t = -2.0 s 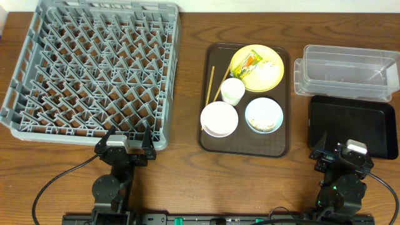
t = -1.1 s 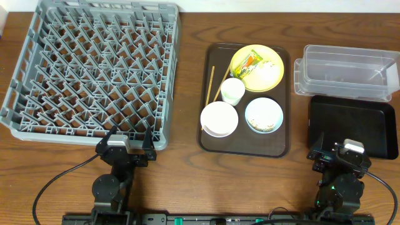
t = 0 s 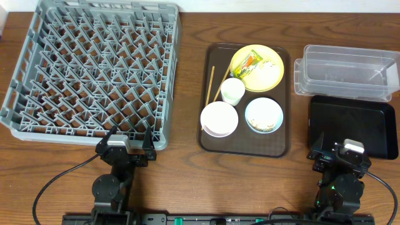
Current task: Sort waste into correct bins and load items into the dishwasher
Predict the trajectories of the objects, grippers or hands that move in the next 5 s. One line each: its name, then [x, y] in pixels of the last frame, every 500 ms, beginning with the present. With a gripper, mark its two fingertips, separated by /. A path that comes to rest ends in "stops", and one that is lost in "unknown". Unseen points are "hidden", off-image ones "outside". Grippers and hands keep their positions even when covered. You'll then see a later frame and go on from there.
left gripper: [114, 127]/[149, 127] [114, 127]/[149, 127] [114, 127]/[149, 127] [116, 128]/[149, 128] [118, 121]/[150, 121] [122, 120]/[153, 120] [126, 121]/[156, 119] [123, 120]/[153, 118] [119, 110]/[149, 108] [121, 94]/[151, 91] [120, 94]/[150, 92]
right gripper: [323, 133]/[358, 141] [323, 133]/[358, 141] [324, 133]/[359, 141] [314, 131]/[350, 139] [307, 131]/[340, 136] [304, 124]/[336, 128] [302, 117]/[332, 120] [302, 103]/[331, 106] [292, 87]/[321, 88] [290, 74]/[318, 74] [281, 70]/[307, 70]

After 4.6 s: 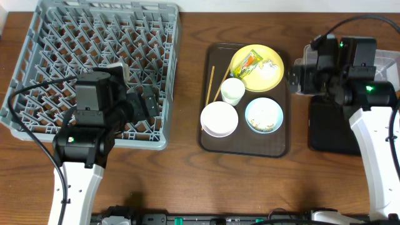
crumpled white tissue: [267, 66] hidden hidden hidden hidden hidden [284, 44] [327, 62] [323, 80] hidden [323, 80]
left gripper: [122, 91]/[151, 88] [120, 95]/[150, 93] [118, 100]/[148, 98] [116, 105]/[146, 103] stops
right gripper: [290, 71]/[318, 71] [279, 70]/[304, 70] [267, 69]/[291, 69] [256, 67]/[277, 67] [259, 67]/[274, 67] [262, 67]/[271, 67] [286, 47]/[292, 49] [329, 63]/[333, 64] [306, 51]/[332, 59] [267, 35]/[295, 38] [243, 51]/[268, 54]

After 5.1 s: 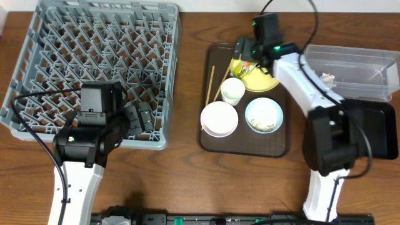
green and orange snack wrapper: [247, 64] hidden hidden hidden hidden [320, 60] [322, 67] [323, 72] [323, 72] hidden [323, 72]
right gripper: [238, 54]/[262, 58] [239, 60]/[258, 62] [240, 66]/[253, 66] [243, 69]/[251, 68] [254, 63]/[259, 64] [311, 54]/[316, 56] [315, 59]/[331, 66] [313, 62]/[336, 72] [291, 77]/[315, 82] [262, 104]/[285, 102] [248, 126]/[269, 121]

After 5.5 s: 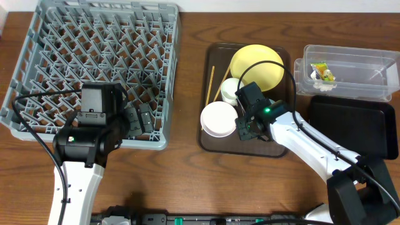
light blue bowl: hidden hidden hidden hidden hidden hidden hidden [278, 120] [308, 116] [324, 111] [328, 108]
right gripper: [244, 130]/[265, 123] [246, 131]/[265, 124] [247, 131]/[265, 125] [248, 132]/[264, 126] [250, 131]/[262, 127] [253, 130]/[259, 128] [258, 126]/[262, 125] [263, 121]/[267, 122] [299, 112]/[302, 115] [321, 105]/[324, 108] [331, 100]/[333, 104]

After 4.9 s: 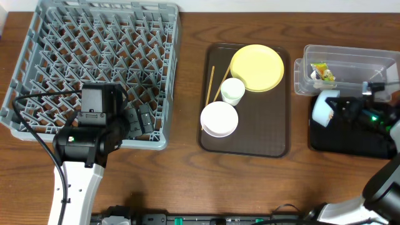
light blue bowl: [326, 108] [341, 109] [355, 112] [349, 110] [342, 107] [346, 108] [347, 106] [350, 104] [346, 100] [339, 99] [336, 96]
rice and food scraps: [329, 116] [336, 124] [340, 124] [345, 127] stops
right gripper: [327, 100]/[329, 103] [348, 103]/[350, 107] [364, 106]/[364, 110] [358, 103]/[358, 107] [351, 99]/[351, 103] [355, 100]/[356, 104] [357, 98]/[357, 102] [359, 96]/[359, 100] [355, 92]/[355, 96] [348, 90]/[349, 93] [344, 87]/[345, 90]

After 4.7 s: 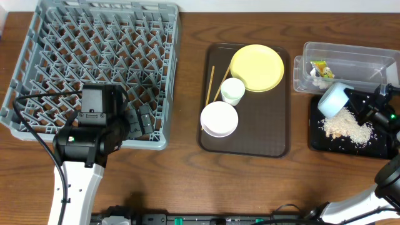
light blue bowl: [335, 100] [336, 94] [302, 86] [270, 76] [262, 63] [266, 51] [275, 35] [285, 22] [293, 20] [290, 37] [284, 62]
right gripper: [344, 89]/[345, 93] [344, 85]/[345, 89] [307, 80]/[309, 83] [274, 74]/[276, 76] [266, 62]/[268, 64] [270, 48]/[272, 51] [278, 29]/[280, 32] [286, 16]/[287, 20] [290, 14]/[291, 18] [283, 32]/[285, 35] [274, 57]/[277, 60]

